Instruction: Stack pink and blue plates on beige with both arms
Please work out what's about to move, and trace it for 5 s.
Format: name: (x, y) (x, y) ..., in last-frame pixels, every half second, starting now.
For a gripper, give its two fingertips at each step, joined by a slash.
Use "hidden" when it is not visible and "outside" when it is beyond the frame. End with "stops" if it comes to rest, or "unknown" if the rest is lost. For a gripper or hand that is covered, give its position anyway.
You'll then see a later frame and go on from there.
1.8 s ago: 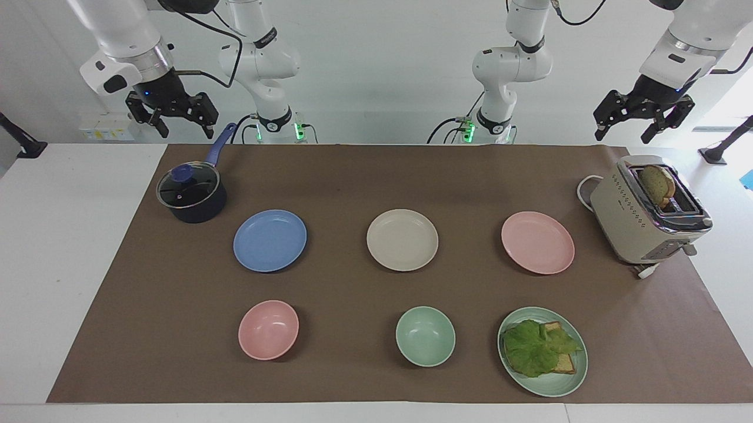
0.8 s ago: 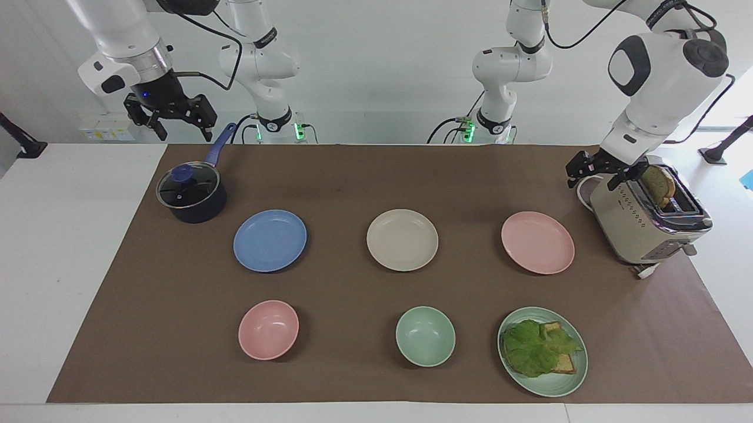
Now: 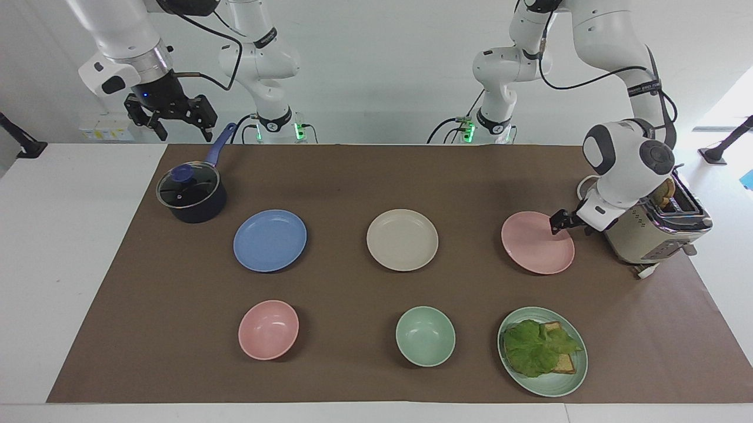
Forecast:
pink plate: (538, 242) (536, 242) (532, 238) (526, 220) (441, 218) (405, 229) (404, 235) stops
robot's left gripper: (553, 234)/(583, 233) (558, 234)/(568, 233) (568, 219)/(570, 219) (546, 206)/(547, 206) (466, 206)/(467, 206) (434, 219)/(435, 219) (439, 222)/(440, 221) (431, 223)/(449, 220) (477, 217)/(508, 211) (566, 182)/(604, 180) (574, 167)/(614, 165)
robot's right gripper: (166, 137)/(208, 138) (166, 137)/(208, 138) (165, 138)/(208, 139) (165, 138)/(207, 139) (166, 139)/(208, 140) (164, 139)/(206, 141) (164, 140)/(206, 141) (165, 140)/(206, 141) (164, 140)/(205, 141) (165, 143)/(206, 144) (178, 182)/(218, 181)

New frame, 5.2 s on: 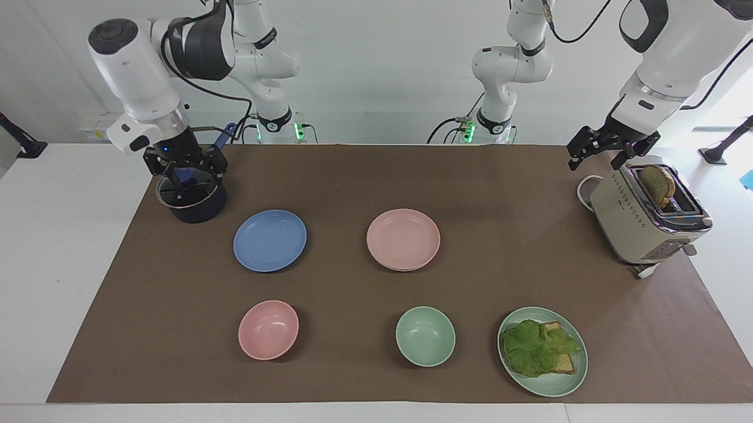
blue plate: (269, 240) (269, 240) (269, 240) (270, 240) (272, 238) (271, 210) (349, 218) (379, 223) (406, 231) (404, 236) (404, 237)
robot's right gripper: (190, 210)/(227, 208) (210, 239)/(244, 235) (222, 243)/(251, 238) (236, 244)/(241, 243) (230, 234)/(232, 234) (244, 209)/(246, 209) (321, 215)/(323, 215) (363, 219)/(365, 219) (371, 229)/(373, 229) (366, 231)/(372, 231) (344, 236)/(374, 234)

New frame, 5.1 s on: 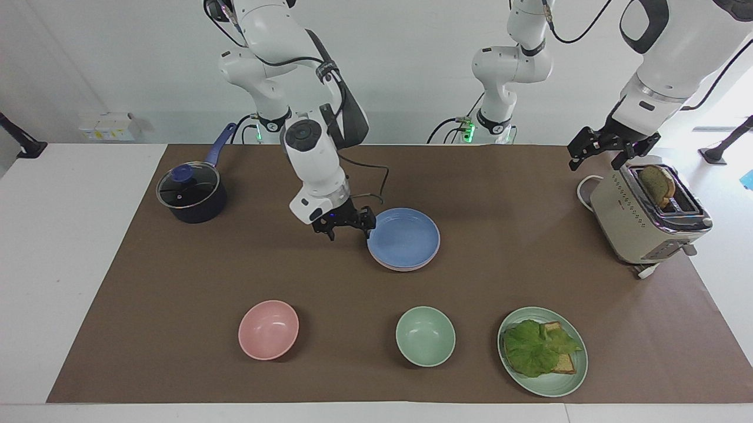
robot's right gripper: (334, 238)/(366, 236) (278, 227)/(314, 227) (237, 197)/(274, 199) (195, 180)/(232, 183) (163, 153)/(205, 155) (166, 146)/(208, 148) (168, 137)/(210, 138) stops

